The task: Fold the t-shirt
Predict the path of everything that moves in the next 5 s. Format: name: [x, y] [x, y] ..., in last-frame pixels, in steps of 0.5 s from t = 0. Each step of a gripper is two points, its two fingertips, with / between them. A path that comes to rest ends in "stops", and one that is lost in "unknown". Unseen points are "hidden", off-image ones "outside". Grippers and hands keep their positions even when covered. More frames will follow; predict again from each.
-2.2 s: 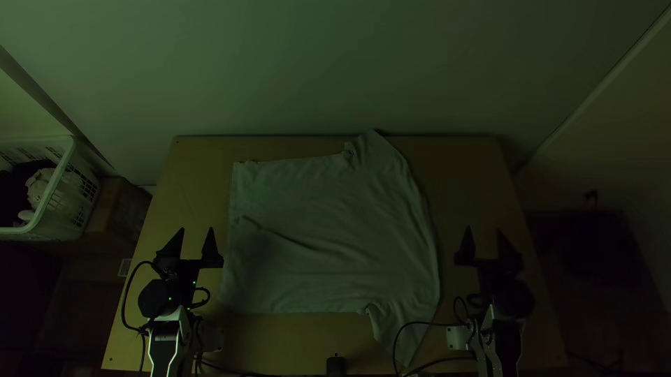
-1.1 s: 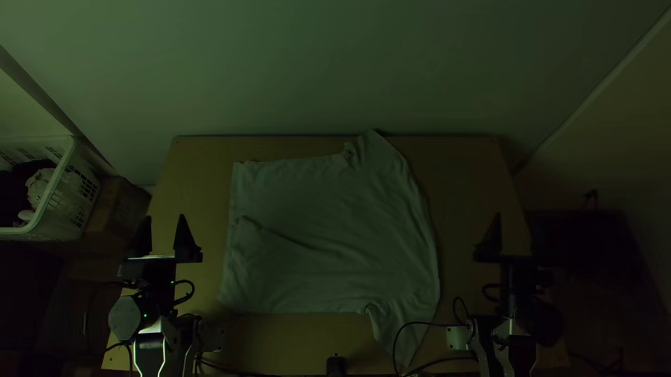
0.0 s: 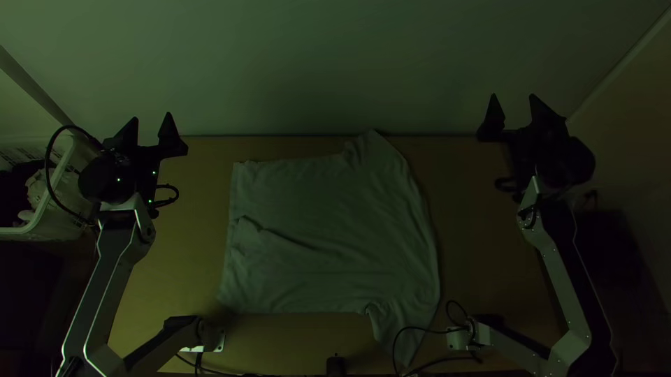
robot's left gripper: [137, 114]/[176, 109] [166, 107]/[200, 102] [191, 122]/[220, 118] [212, 157]/[237, 154] [220, 166]/[244, 164] [224, 162]/[248, 161] [219, 162]/[243, 160] [218, 161]/[243, 159] [218, 161]/[242, 159] [210, 160]/[235, 157] [210, 158]/[236, 155]
robot's right gripper: [487, 90]/[529, 91] [451, 85]/[484, 86] [425, 101]/[452, 105] [411, 118]/[436, 124] [411, 121]/[436, 126] [410, 127]/[435, 132] [394, 152]/[418, 156] [387, 152]/[410, 155] [387, 153]/[410, 156] [396, 152]/[419, 156] [397, 151]/[422, 154]

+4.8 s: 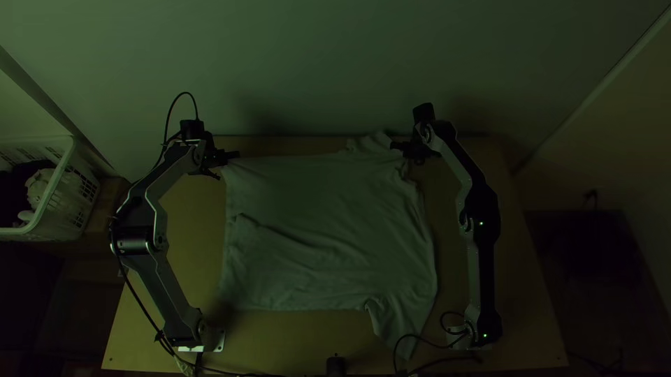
light grey t-shirt: [333, 236] [333, 237] [333, 243] [333, 248] stops
robot's left gripper: [209, 160]/[234, 156] [211, 164]/[237, 161] [208, 177]/[234, 173] [204, 188]/[230, 184] [204, 203]/[231, 200] [205, 205]/[231, 201] [208, 211]/[234, 207] [197, 221]/[226, 222] [193, 257]/[221, 264] [195, 291]/[221, 303] [204, 291]/[226, 306]
robot's right gripper: [396, 153]/[419, 157] [399, 151]/[424, 154] [399, 165]/[425, 168] [401, 180]/[427, 182] [401, 198]/[428, 198] [402, 213]/[429, 213] [407, 201]/[435, 201] [421, 214]/[451, 215] [429, 260]/[461, 262] [426, 295]/[457, 295] [426, 304]/[457, 304]

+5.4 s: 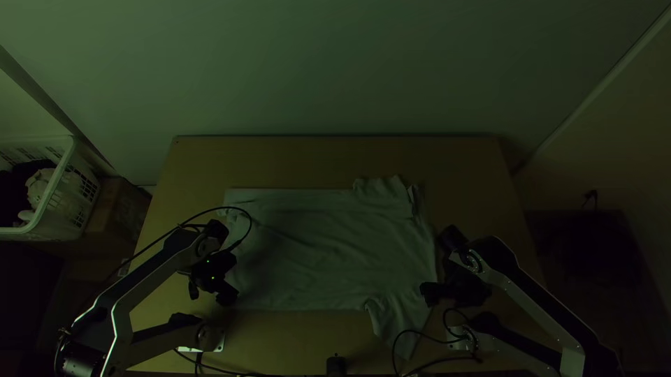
light grey t-shirt: [334, 253] [334, 253] [334, 253] [334, 252] [334, 250] [334, 247] [334, 236] [332, 224] [330, 215] stops
robot's left gripper: [210, 291]/[231, 307] [218, 286]/[238, 303] [218, 284]/[239, 300] [216, 282]/[238, 297] [213, 274]/[235, 288] [218, 272]/[221, 274] [215, 253]/[215, 253] [213, 231]/[213, 231] [218, 207]/[218, 207] [224, 194]/[224, 194] [213, 191]/[236, 197]
robot's right gripper: [423, 305]/[455, 305] [422, 309]/[453, 309] [411, 314]/[441, 311] [404, 312]/[433, 307] [408, 300]/[436, 297] [413, 286]/[442, 285] [413, 261]/[443, 260] [413, 230]/[442, 231] [405, 206]/[433, 208] [401, 192]/[427, 194] [396, 189]/[421, 191]

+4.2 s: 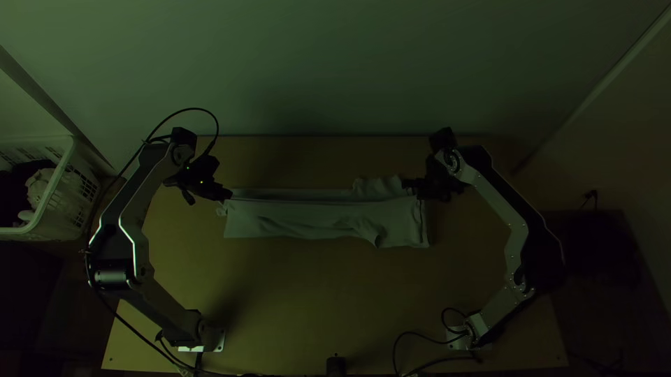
light grey t-shirt: [329, 213] [330, 211] [330, 210] [330, 210] [331, 210] [332, 210] [329, 211] [313, 211] [299, 210] [287, 208] [280, 206]
robot's left gripper: [220, 200]/[220, 200] [214, 190]/[237, 197] [213, 191]/[236, 197] [209, 192]/[229, 190] [212, 208]/[229, 203] [229, 209]/[245, 205] [256, 208]/[272, 206] [245, 211]/[264, 208] [192, 212]/[213, 205] [175, 201]/[201, 197] [228, 184]/[257, 187]
robot's right gripper: [403, 196]/[431, 199] [399, 191]/[424, 193] [397, 188]/[422, 190] [407, 174]/[434, 176] [425, 157]/[454, 161] [432, 153]/[462, 158] [434, 152]/[465, 156] [432, 152]/[462, 158] [433, 153]/[462, 160] [433, 162]/[462, 168] [437, 170]/[465, 177]

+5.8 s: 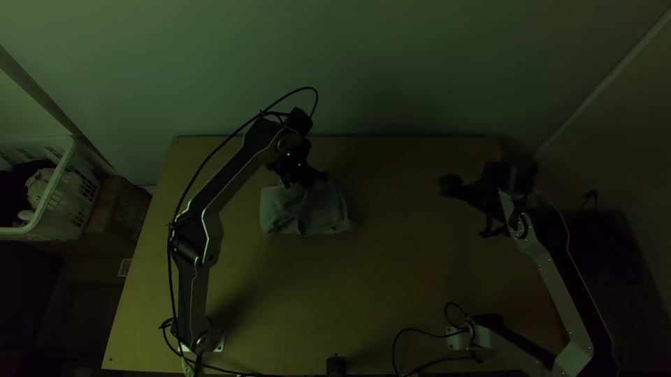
light grey t-shirt: [306, 207] [320, 209] stops
robot's left gripper: [293, 183]/[321, 190] [327, 186]/[353, 193] [306, 162]/[332, 167] [247, 131]/[276, 132] [160, 103]/[195, 100] [85, 130]/[129, 121] [101, 198]/[143, 187] [147, 224]/[183, 218] [171, 233]/[205, 230] stops
robot's right gripper: [437, 177]/[465, 184] [432, 187]/[459, 194] [433, 177]/[460, 182] [452, 134]/[484, 137] [514, 98]/[556, 103] [569, 123]/[621, 127] [548, 192]/[598, 193] [492, 213]/[530, 214] [467, 223]/[498, 226] stops

